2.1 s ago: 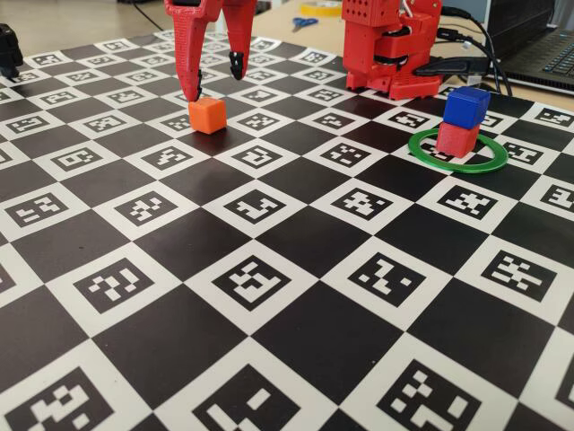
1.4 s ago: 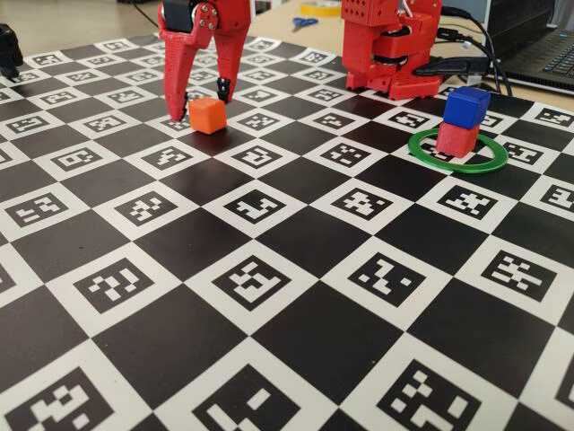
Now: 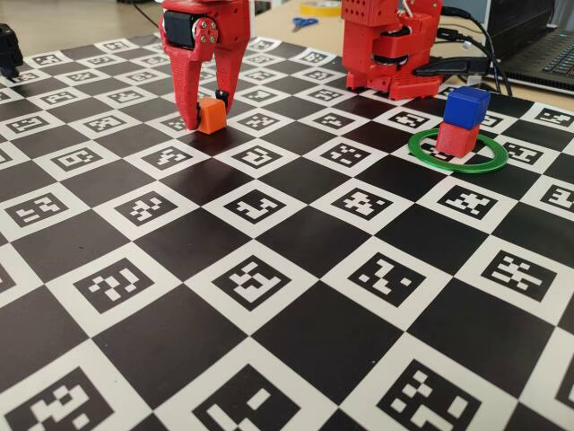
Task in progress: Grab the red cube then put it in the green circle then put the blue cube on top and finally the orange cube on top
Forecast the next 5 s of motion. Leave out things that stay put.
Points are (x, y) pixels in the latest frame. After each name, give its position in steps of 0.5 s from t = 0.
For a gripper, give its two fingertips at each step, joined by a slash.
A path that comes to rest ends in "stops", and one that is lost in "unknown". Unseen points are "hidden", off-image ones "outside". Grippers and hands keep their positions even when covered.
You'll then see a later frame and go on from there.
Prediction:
orange cube: (208, 115) (219, 110) (235, 67) hidden hidden (423, 3) (437, 8) (461, 18) (469, 42) (475, 58) (477, 64)
red robot gripper: (193, 130)/(222, 116) (206, 124)/(232, 110) (221, 82)/(250, 68) outside outside (413, 13)/(428, 2) (428, 19)/(440, 8) (453, 30)/(461, 18) (464, 56)/(469, 43) (469, 72)/(473, 58) (470, 78)/(475, 64)

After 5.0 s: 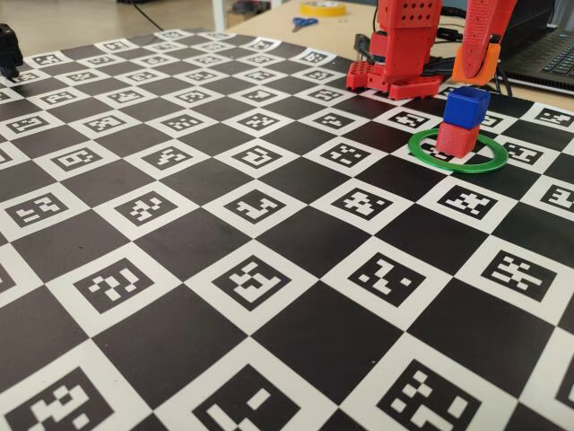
orange cube: (476, 64) (480, 68) (477, 73) stops
red robot gripper: (470, 77)/(474, 64) (474, 83)/(478, 68) (472, 88)/(476, 73) (471, 91)/(476, 76) (462, 91)/(477, 76) (457, 91)/(477, 76) outside outside outside outside (286, 40)/(283, 38)

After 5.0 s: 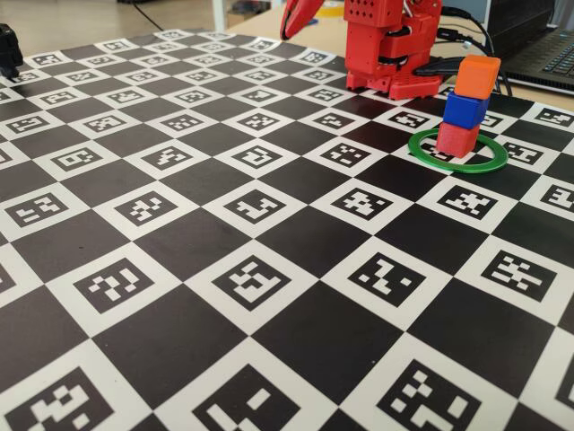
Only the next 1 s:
red robot gripper: (286, 40)/(283, 38) (301, 87)/(297, 84) (310, 100)/(304, 99)

